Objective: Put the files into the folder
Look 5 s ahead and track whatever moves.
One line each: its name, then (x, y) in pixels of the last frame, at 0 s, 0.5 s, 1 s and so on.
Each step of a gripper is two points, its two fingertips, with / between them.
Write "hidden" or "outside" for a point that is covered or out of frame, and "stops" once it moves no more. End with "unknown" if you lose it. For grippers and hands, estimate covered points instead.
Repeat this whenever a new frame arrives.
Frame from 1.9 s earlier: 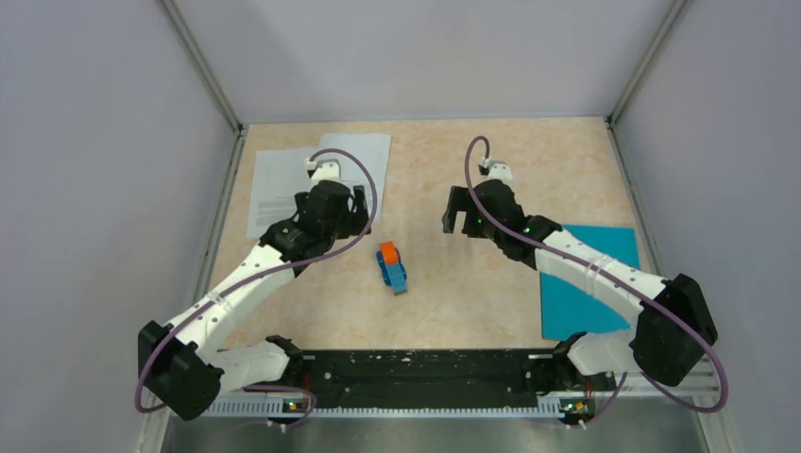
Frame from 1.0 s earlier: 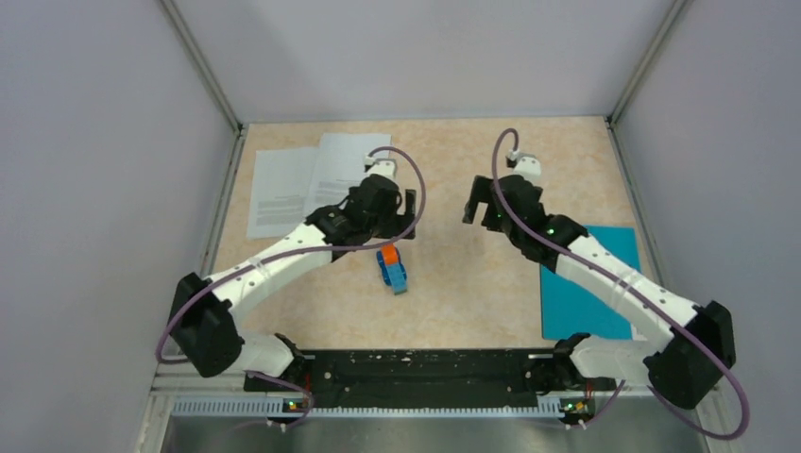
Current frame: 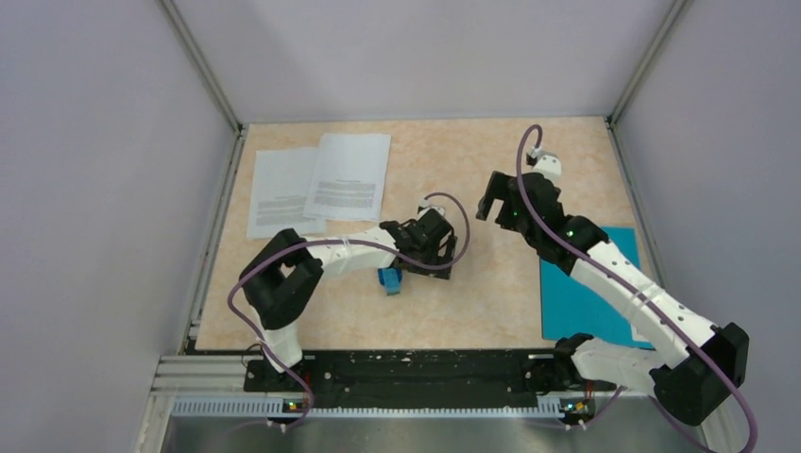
blue and orange toy truck: (390, 268) (369, 272) (342, 278) (326, 282) (311, 286) (310, 287) (309, 286) (305, 283) (288, 280) (279, 279) (279, 279)
robot's left gripper: (411, 267)/(444, 273) (388, 264)/(421, 266) (361, 268)/(395, 267) (328, 268)/(361, 261) (328, 248)/(361, 241) (348, 277)/(384, 273) (333, 296)/(368, 290) (317, 294)/(350, 282) (300, 289)/(331, 272) (314, 274)/(346, 261) (361, 254)/(394, 249)
robot's right gripper: (483, 202)/(520, 211) (475, 205)/(512, 214) (471, 206)/(507, 214) (466, 209)/(502, 217) (465, 211)/(501, 218) (467, 210)/(503, 217) (467, 211)/(503, 218) (467, 214)/(503, 221) (466, 216)/(502, 223) (477, 214)/(512, 223) (587, 216)/(613, 245)

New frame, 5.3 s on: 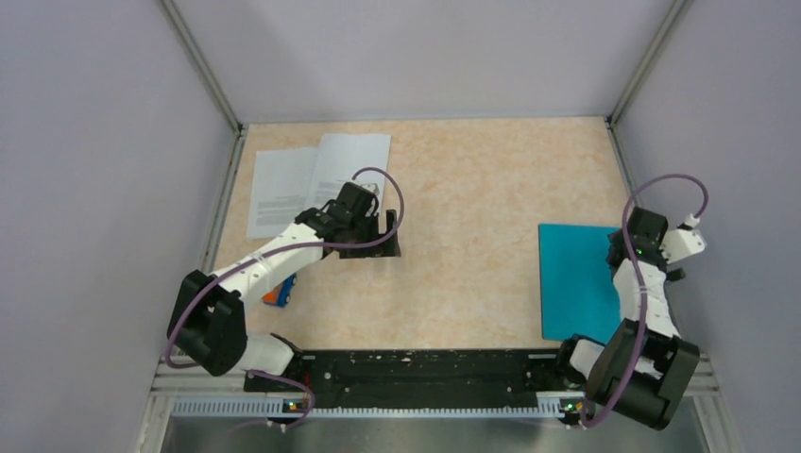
teal folder with black inside: (591, 283) (563, 269) (536, 254) (486, 228) (448, 209) (451, 217) (436, 235) (423, 244) stops
robot's left gripper: (366, 255)/(399, 253) (368, 257)/(401, 256) (372, 255)/(404, 251) (373, 251)/(403, 241) (387, 215)/(415, 205) (405, 227)/(433, 221) (378, 274)/(410, 269) (362, 253)/(394, 246) (346, 250)/(377, 239) stops
robot's right gripper: (628, 245)/(646, 279) (640, 268)/(650, 304) (568, 243)/(587, 273) (474, 212)/(504, 223) (467, 230)/(494, 233) (472, 248)/(492, 251) (450, 278)/(475, 277) (448, 305)/(470, 291) (456, 303)/(467, 288) (457, 297)/(463, 285) (454, 288)/(459, 278)

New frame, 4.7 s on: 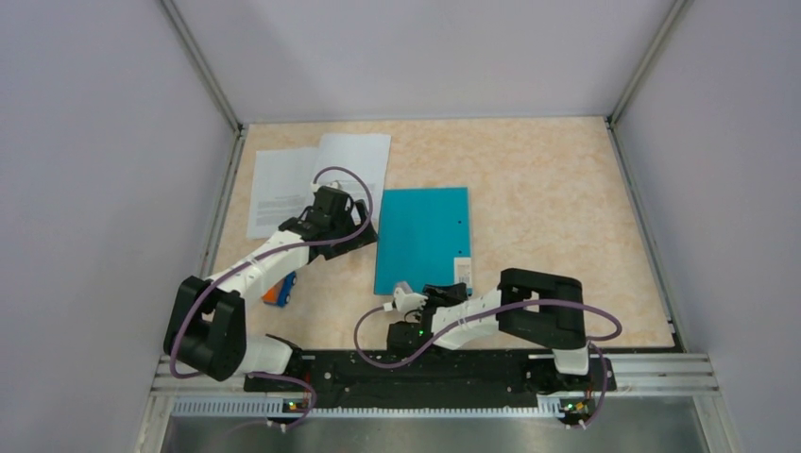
teal folder with black inside: (423, 241) (422, 235) (424, 232) (424, 225) (425, 225) (441, 225) (454, 228) (463, 230) (466, 240) (465, 257) (462, 263)
robot's left gripper: (347, 250)/(377, 238) (346, 249)/(375, 237) (344, 250)/(374, 237) (342, 246)/(370, 232) (347, 246)/(373, 230) (365, 259)/(387, 241) (395, 260)/(404, 246) (404, 233)/(404, 233) (403, 244)/(403, 244) (362, 264)/(381, 258) (357, 249)/(374, 245)
robot's right gripper: (457, 293)/(462, 282) (452, 284)/(458, 275) (457, 276)/(460, 272) (457, 268)/(457, 268) (464, 265)/(464, 265) (487, 265)/(487, 265) (494, 270)/(494, 270) (487, 261)/(525, 267) (496, 223)/(531, 229) (490, 257)/(512, 259) (464, 262)/(479, 261)

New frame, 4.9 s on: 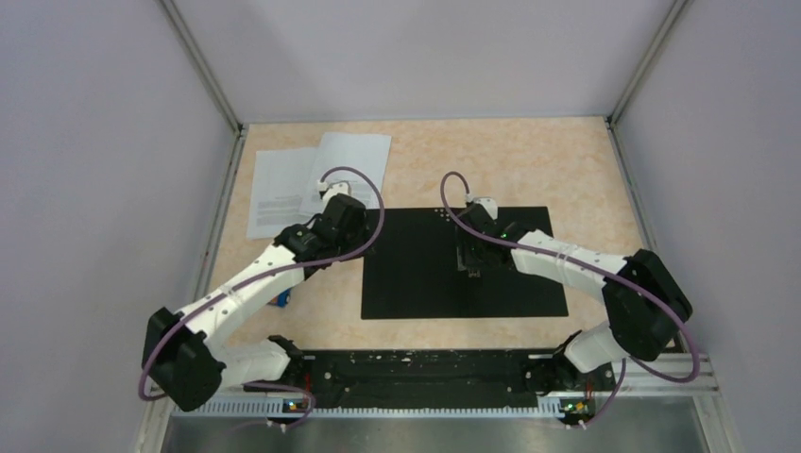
teal folder with black inside: (462, 263) (462, 263) (456, 268) (449, 275) (449, 275) (449, 275) (450, 274) (451, 272) stops
robot's left gripper: (352, 249)/(371, 245) (369, 250)/(384, 247) (370, 264)/(383, 260) (370, 265)/(374, 263) (366, 263)/(370, 261) (366, 262)/(368, 260) (366, 257)/(368, 256) (365, 252)/(366, 251) (365, 251)/(367, 250) (367, 249)/(370, 248) (388, 236)/(397, 235)
robot's right gripper: (464, 262)/(481, 261) (467, 265)/(472, 264) (462, 273)/(464, 272) (454, 279)/(464, 276) (459, 278)/(462, 277) (460, 283)/(462, 282) (461, 283)/(462, 282) (464, 282)/(465, 282) (483, 286)/(483, 286) (469, 263)/(472, 262) (462, 270)/(464, 270)

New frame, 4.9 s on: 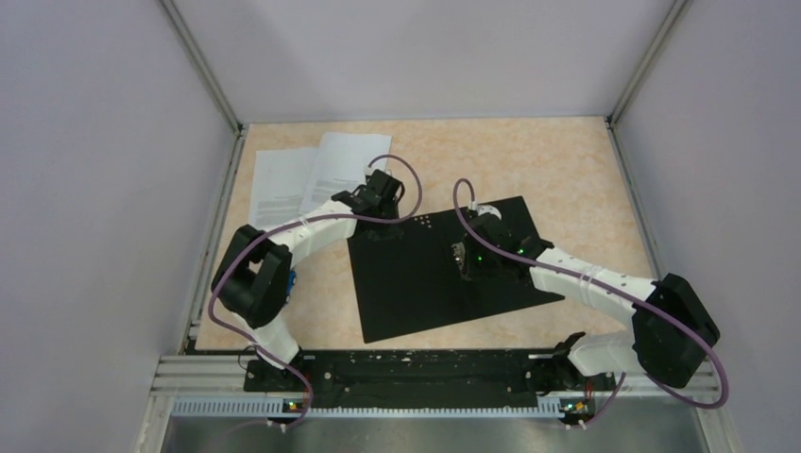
robot's left gripper: (390, 237)/(398, 236) (374, 227)/(385, 225) (368, 226)/(380, 224) (339, 193)/(359, 184) (289, 187)/(310, 172) (292, 200)/(309, 183) (297, 213)/(312, 197) (306, 211)/(319, 194) (313, 204)/(321, 190) (311, 204)/(319, 189) (315, 195)/(316, 192)
robot's right gripper: (464, 270)/(466, 270) (454, 257)/(455, 257) (449, 237)/(451, 237) (431, 214)/(448, 216) (395, 176)/(419, 180) (376, 183)/(398, 186) (371, 184)/(391, 186) (367, 186)/(385, 188) stops

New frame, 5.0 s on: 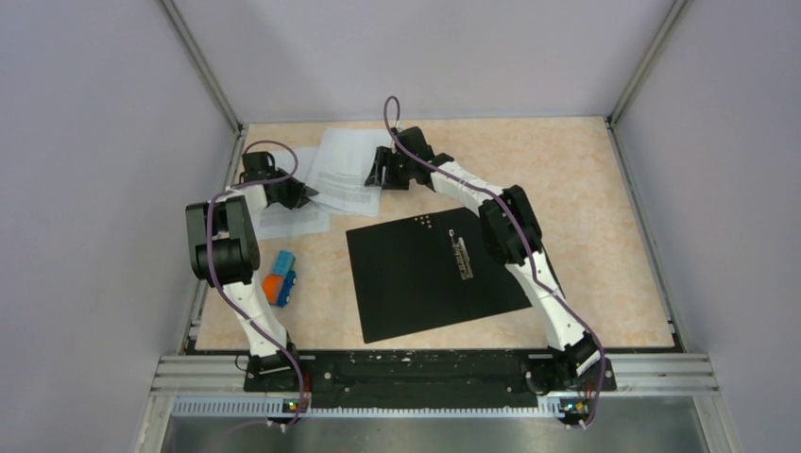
stack of printed papers: (349, 171) (356, 172) (366, 168) (383, 154) (401, 140) (412, 126) (419, 123) (428, 141) (442, 157) (446, 150) (445, 147)
robot's left gripper: (315, 195)/(316, 192) (320, 182)/(320, 182) (336, 202)/(336, 202) (338, 234)/(348, 218) (338, 180)/(351, 171) (361, 136)/(369, 146) (376, 118)/(381, 134) (399, 141)/(399, 141) (414, 166)/(414, 166) (421, 154)/(421, 154) (422, 152)/(423, 153)
robot's right gripper: (365, 187)/(380, 189) (373, 180)/(395, 188) (376, 181)/(390, 193) (396, 191)/(396, 191) (410, 138)/(410, 138) (426, 130)/(426, 130) (443, 121)/(443, 121) (459, 147)/(471, 136) (458, 172)/(475, 162) (453, 140)/(468, 133) (448, 135)/(461, 130)

